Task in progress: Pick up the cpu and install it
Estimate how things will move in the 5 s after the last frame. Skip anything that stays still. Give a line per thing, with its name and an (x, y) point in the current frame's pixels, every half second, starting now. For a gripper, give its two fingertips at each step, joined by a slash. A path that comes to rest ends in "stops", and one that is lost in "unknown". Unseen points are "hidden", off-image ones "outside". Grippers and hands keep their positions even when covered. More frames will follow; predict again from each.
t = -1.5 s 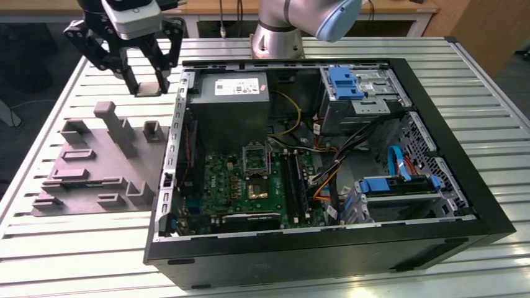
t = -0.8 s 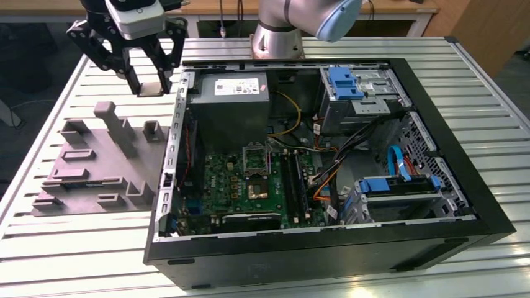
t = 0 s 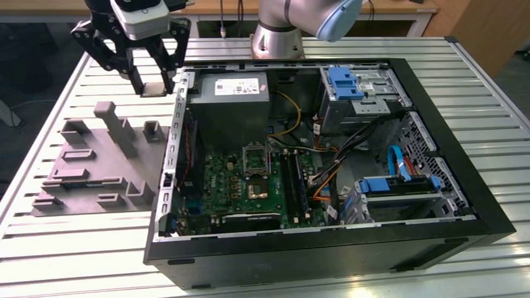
square silver CPU chip: (154, 89) (155, 89) (156, 89) (158, 89) (159, 89) (159, 89) (161, 89) (163, 89) (166, 89) (168, 89) (170, 89)
gripper: (170, 94)/(144, 96) (171, 95)/(145, 96) (172, 95)/(146, 97) (173, 95)/(147, 97) (174, 95)/(148, 97) (175, 95)/(149, 97) (175, 95)/(150, 97) (178, 95)/(152, 97) (182, 95)/(156, 97) stops

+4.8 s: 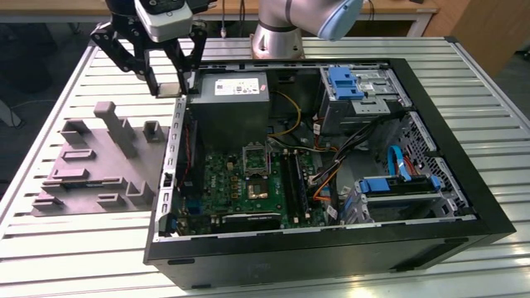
square silver CPU chip: (170, 89) (171, 89) (173, 89) (174, 89) (176, 89) (178, 89) (186, 89) (198, 89) (213, 89) (227, 89) (233, 89)
gripper: (185, 95)/(159, 97) (186, 95)/(160, 97) (187, 95)/(162, 97) (189, 95)/(164, 97) (192, 95)/(166, 97) (193, 95)/(168, 97) (198, 95)/(173, 97) (213, 94)/(187, 96) (228, 94)/(203, 95) (241, 93)/(216, 95) (250, 93)/(225, 95)

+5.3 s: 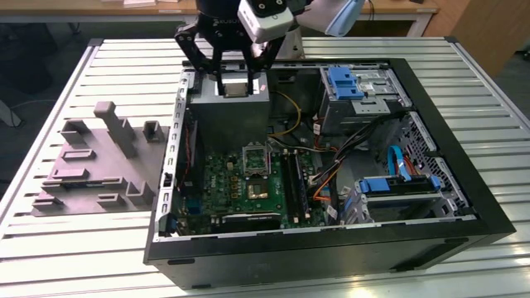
square silver CPU chip: (236, 89) (237, 94) (241, 97) (253, 99) (262, 100) (266, 100) (267, 100) (267, 100) (266, 101) stops
gripper: (250, 93)/(225, 95) (251, 97)/(225, 99) (256, 101)/(231, 102) (267, 102)/(242, 104) (279, 103)/(254, 105) (280, 103)/(256, 105) (281, 103)/(256, 105) (281, 103)/(256, 105) (279, 104)/(254, 106) (278, 107)/(253, 109) (278, 109)/(253, 110)

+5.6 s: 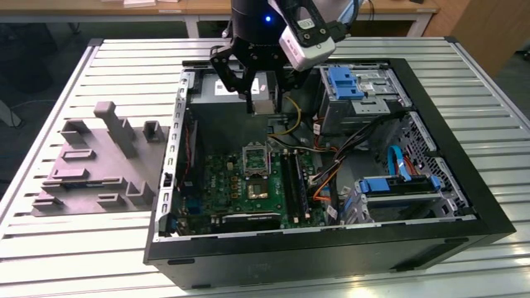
square silver CPU chip: (263, 107) (263, 110) (264, 114) (264, 119) (264, 120) (264, 121) (263, 123) (263, 123) (263, 124) (263, 126) (263, 129)
gripper: (278, 110)/(254, 112) (278, 113)/(254, 115) (278, 116)/(254, 118) (279, 122)/(254, 124) (279, 123)/(254, 125) (279, 123)/(254, 125) (278, 125)/(254, 127) (278, 126)/(254, 128) (278, 127)/(254, 129) stops

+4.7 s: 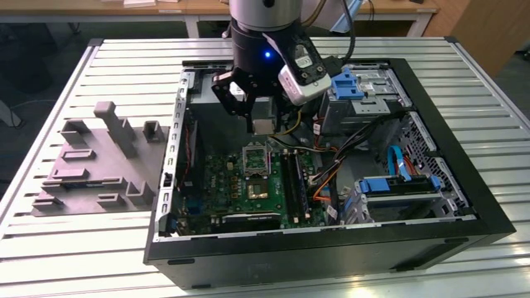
square silver CPU chip: (263, 127) (263, 130) (263, 133) (263, 134) (263, 135) (263, 135) (263, 137) (263, 141) stops
gripper: (278, 130)/(254, 132) (278, 133)/(254, 135) (278, 137)/(254, 139) (278, 138)/(254, 140) (278, 138)/(254, 140) (278, 138)/(254, 140) (278, 140)/(254, 142) (278, 144)/(255, 146) stops

